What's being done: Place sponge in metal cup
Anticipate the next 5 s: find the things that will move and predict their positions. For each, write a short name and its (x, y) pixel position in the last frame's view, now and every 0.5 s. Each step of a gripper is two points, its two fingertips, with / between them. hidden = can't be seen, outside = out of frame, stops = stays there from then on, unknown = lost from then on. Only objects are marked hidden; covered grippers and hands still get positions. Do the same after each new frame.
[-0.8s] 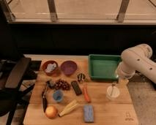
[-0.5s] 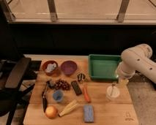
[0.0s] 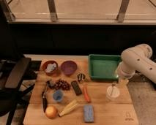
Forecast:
robot's right gripper: (120, 87)/(116, 73) (120, 87)/(116, 73) (120, 87)/(116, 73) (120, 87)/(116, 73) (115, 91)/(107, 77) (106, 101)/(93, 90) (104, 106)/(90, 96) (101, 109)/(86, 101) (98, 113)/(83, 108) (96, 116)/(81, 112) (96, 118)/(82, 113)

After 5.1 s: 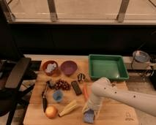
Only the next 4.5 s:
blue sponge: (89, 115) (92, 110) (92, 94) (92, 78) (89, 72) (90, 72) (87, 72) (85, 73) (82, 73) (83, 74)
robot's right gripper: (95, 118)/(83, 113) (92, 111)/(90, 109) (96, 95)/(95, 94) (93, 78)/(92, 77) (90, 72)/(89, 71) (91, 72)/(90, 71) (87, 71)/(86, 71) (85, 75)/(81, 70) (87, 78)/(76, 68) (87, 79)/(76, 68)

